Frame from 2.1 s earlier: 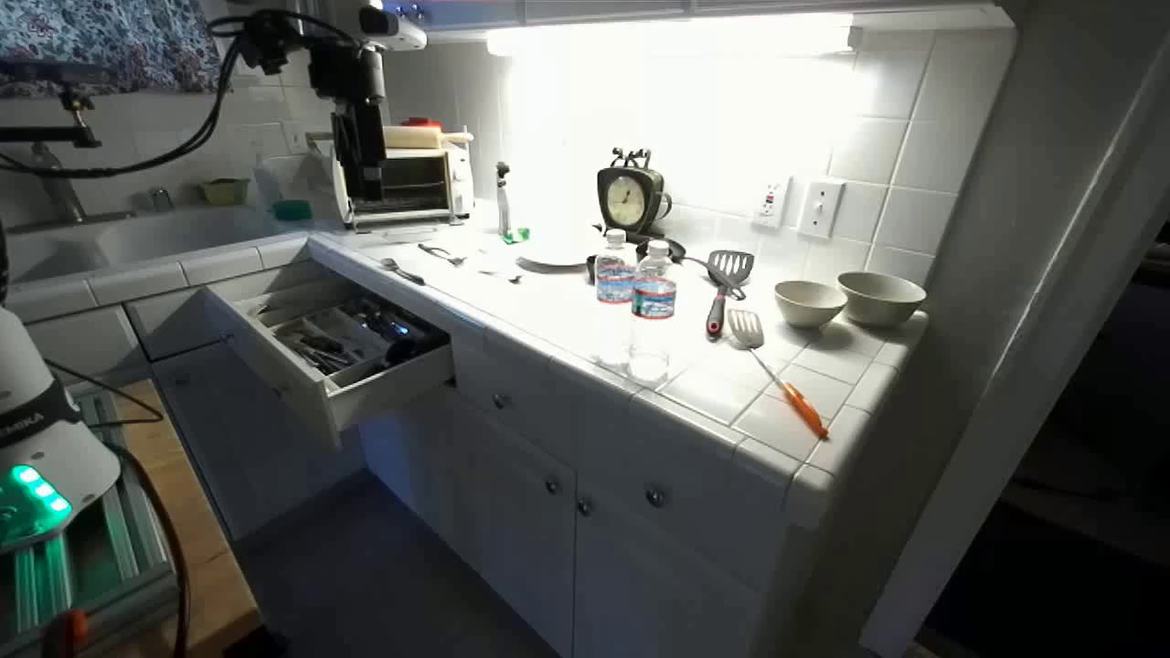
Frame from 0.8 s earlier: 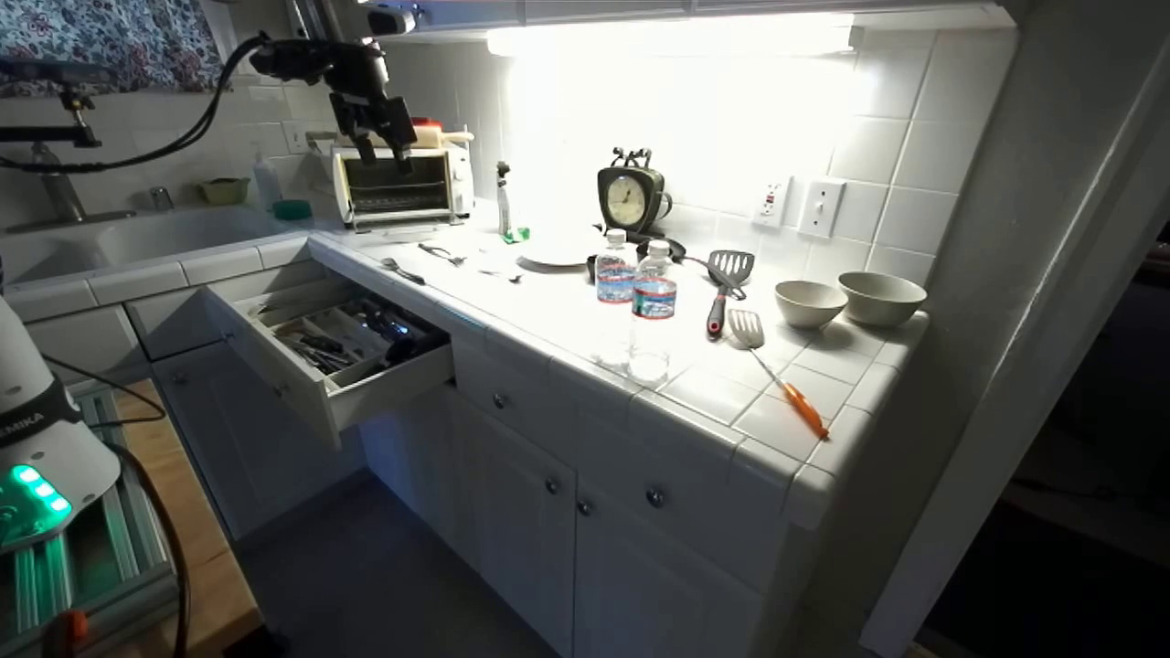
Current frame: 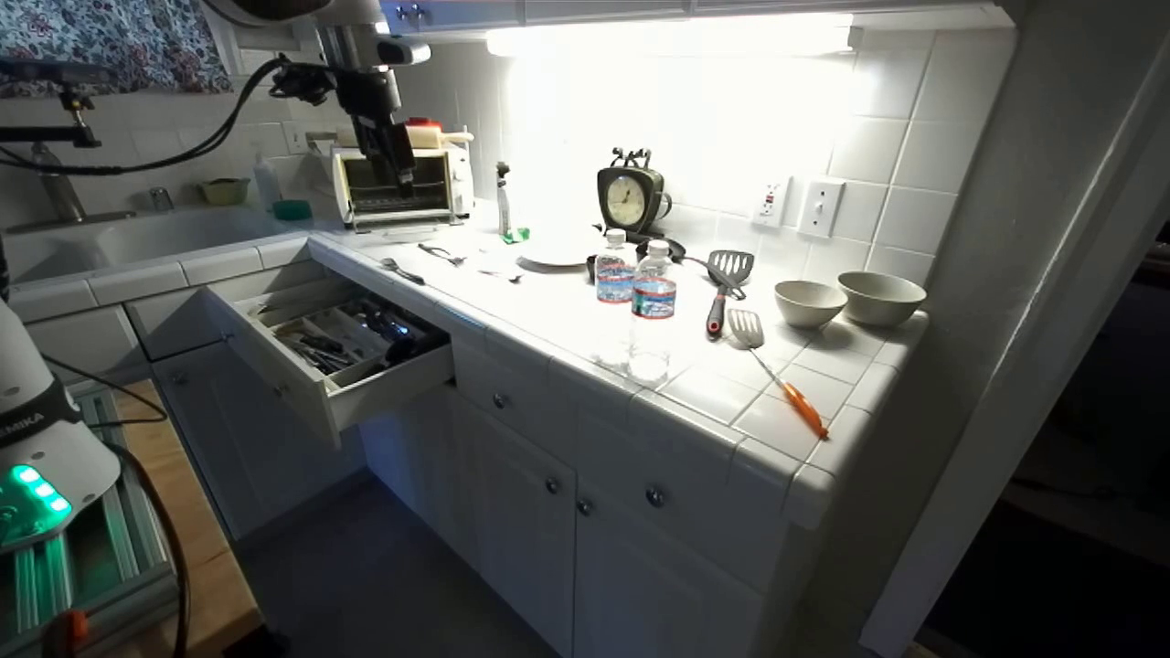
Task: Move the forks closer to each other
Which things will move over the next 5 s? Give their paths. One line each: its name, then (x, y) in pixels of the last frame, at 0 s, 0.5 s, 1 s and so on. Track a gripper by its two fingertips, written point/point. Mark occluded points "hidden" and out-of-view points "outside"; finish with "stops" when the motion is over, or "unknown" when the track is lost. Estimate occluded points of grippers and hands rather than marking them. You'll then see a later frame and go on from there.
gripper: (408, 198)/(387, 186) (398, 220)/(388, 207) (401, 231)/(387, 218) (401, 232)/(389, 219) (400, 247)/(393, 229) (403, 260)/(392, 240) (403, 271)/(392, 250) (408, 274)/(398, 254) (409, 275)/(400, 255) (413, 267)/(395, 248) (422, 269)/(400, 254)

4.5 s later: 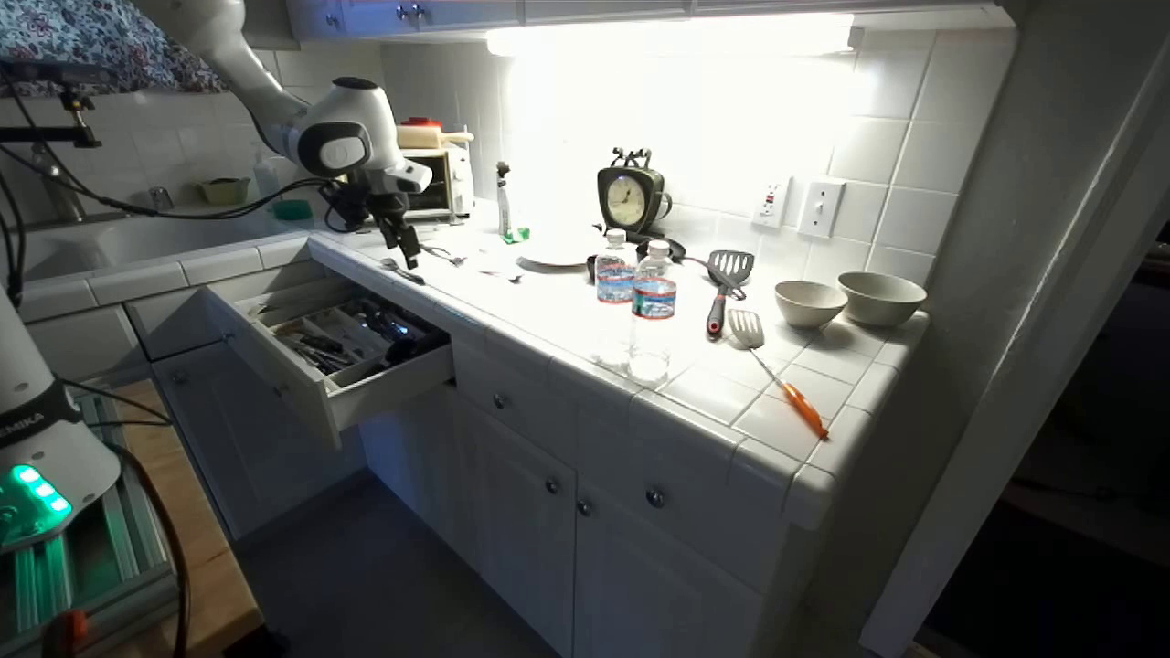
silver fork: (402, 271) (402, 271) (402, 271) (402, 271) (402, 271) (403, 270) (411, 262) (419, 255) (422, 249) (426, 245) (430, 238)
gripper: (413, 267)/(394, 249) (423, 269)/(400, 254) (423, 264)/(395, 252) (421, 262)/(385, 256) (422, 268)/(382, 266) (421, 272)/(396, 272) (412, 270)/(409, 270) (430, 262)/(429, 262) (431, 253)/(430, 253) (433, 250)/(431, 250) (431, 233)/(429, 233)

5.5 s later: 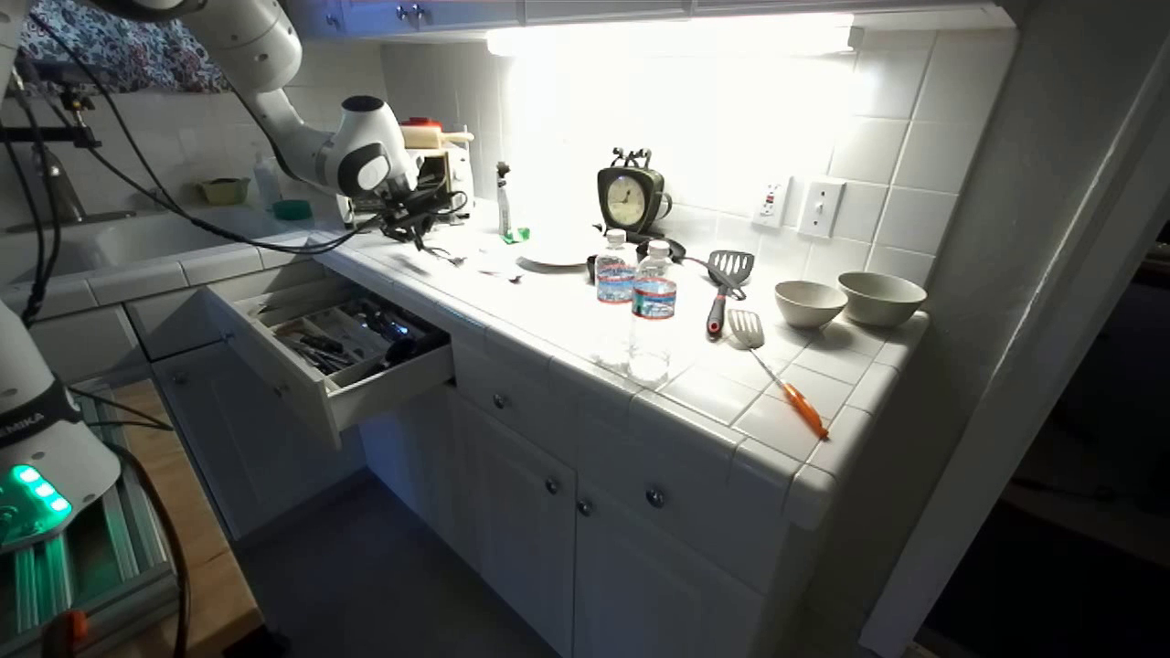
gripper: (421, 247)/(420, 248) (425, 252)/(423, 253) (426, 259)/(424, 260) (438, 251)/(419, 260) (449, 234)/(417, 251) (456, 235)/(423, 250) (458, 235)/(425, 250) (477, 242)/(443, 253) (470, 248)/(436, 255) (460, 252)/(441, 256) (457, 251)/(454, 252)

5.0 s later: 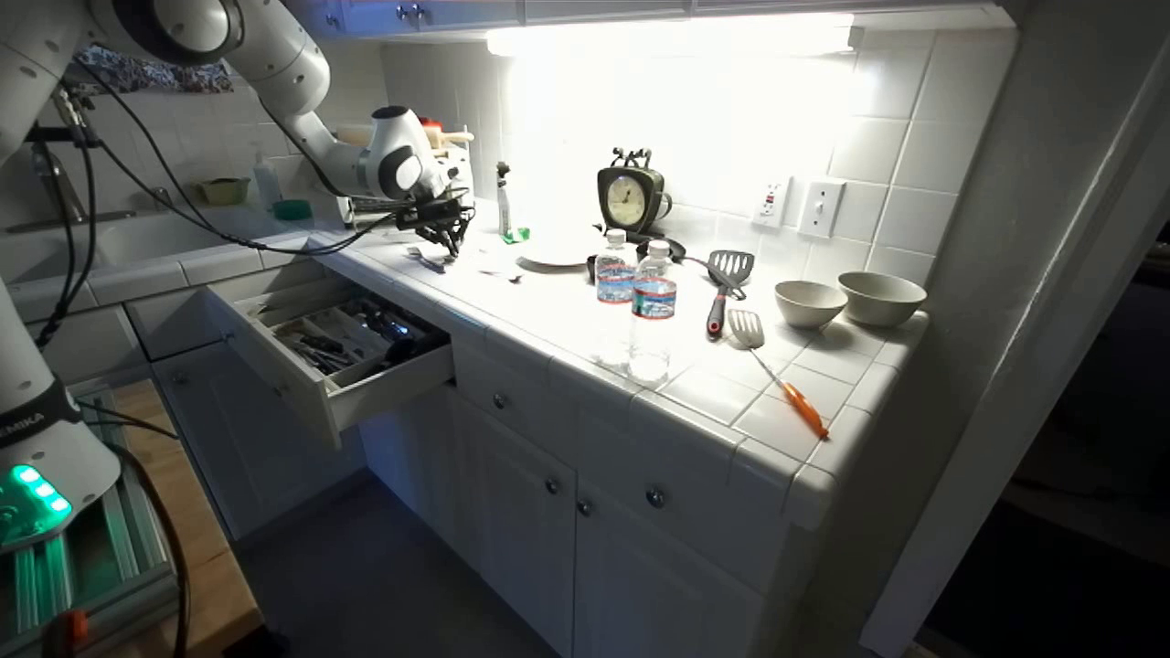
silver fork: (446, 252) (448, 249) (441, 242) (433, 242) (428, 245) (425, 247) (424, 252) (421, 265) stops
gripper: (457, 251)/(454, 252) (460, 250)/(457, 251) (449, 242)/(446, 243) (439, 242)/(436, 244) (435, 245)/(431, 247) (426, 245)/(422, 247) (431, 253)/(428, 255) (426, 265)/(423, 266) (431, 264)/(426, 267) (442, 254)/(420, 268) (453, 240)/(417, 255)

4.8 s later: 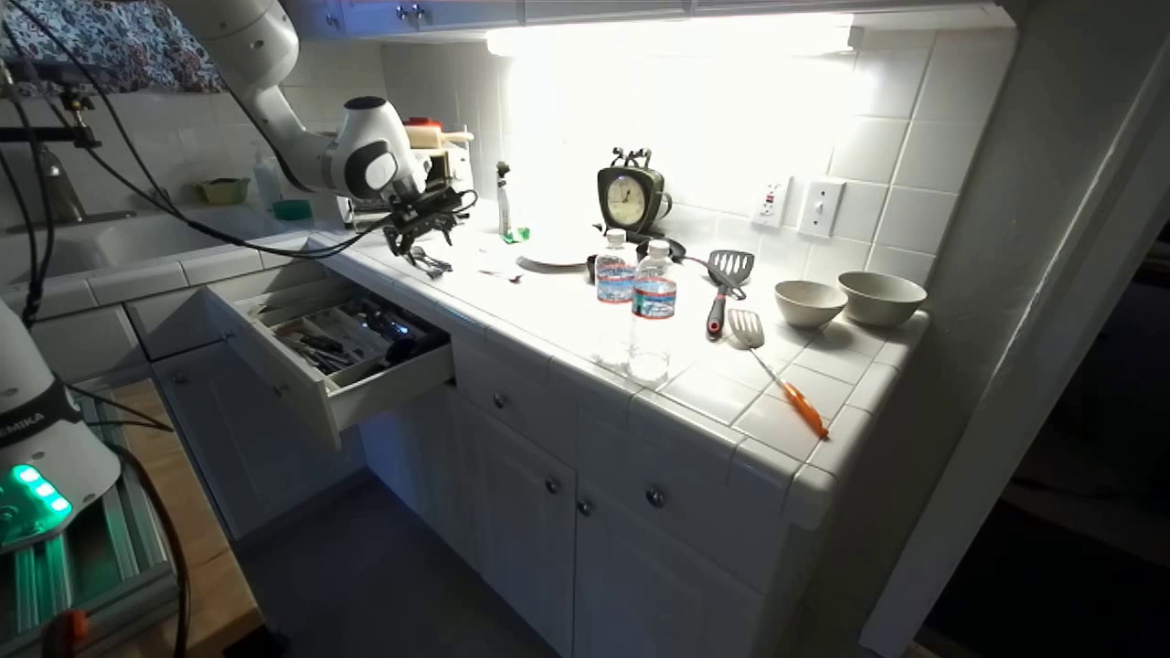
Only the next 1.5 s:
gripper: (448, 245)/(415, 263) (452, 233)/(414, 244) (436, 233)/(401, 235) (429, 233)/(403, 229)

